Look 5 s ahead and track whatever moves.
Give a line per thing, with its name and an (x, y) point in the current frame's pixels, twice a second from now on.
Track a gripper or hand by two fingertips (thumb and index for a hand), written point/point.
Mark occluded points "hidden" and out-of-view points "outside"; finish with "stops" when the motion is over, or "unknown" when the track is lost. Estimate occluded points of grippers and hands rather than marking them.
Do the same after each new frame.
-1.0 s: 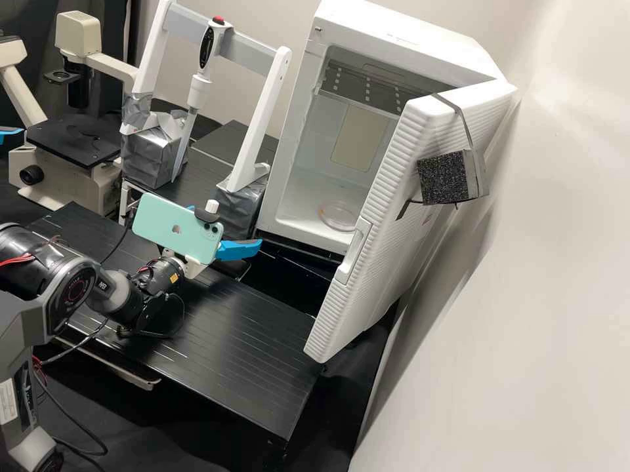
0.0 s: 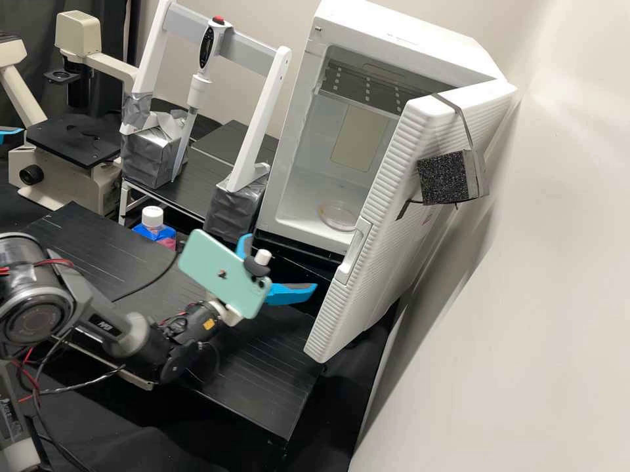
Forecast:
clear petri dish: (340, 215) (340, 215) (340, 215) (340, 215) (340, 215) (339, 216) (337, 217) (335, 218) (317, 225) (290, 236) (162, 177)
human hand: outside outside outside (2, 374)/(21, 360) (4, 402)/(34, 380) (5, 423)/(43, 395) outside outside outside outside outside
robot's right gripper: (313, 289)/(248, 239) (349, 247)/(287, 198) (368, 242)/(310, 199) (376, 240)/(318, 199) (357, 223)/(323, 204) (351, 222)/(327, 207) (352, 225)/(328, 210) (352, 226)/(328, 211) (352, 240)/(326, 222) (327, 250)/(299, 229) (197, 179)/(158, 169)

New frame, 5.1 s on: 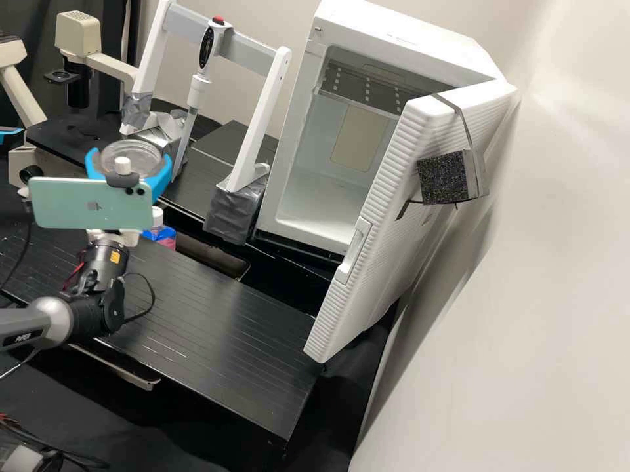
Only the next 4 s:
clear petri dish: (131, 161) (67, 122) hidden hidden hidden hidden hidden hidden hidden
robot's right gripper: (166, 164)/(126, 158) (93, 116)/(53, 118) (88, 110)/(51, 112) (85, 116)/(51, 118) (95, 116)/(63, 117) (103, 121)/(71, 121) (100, 120)/(69, 119) (122, 123)/(47, 119) (128, 127)/(53, 123)

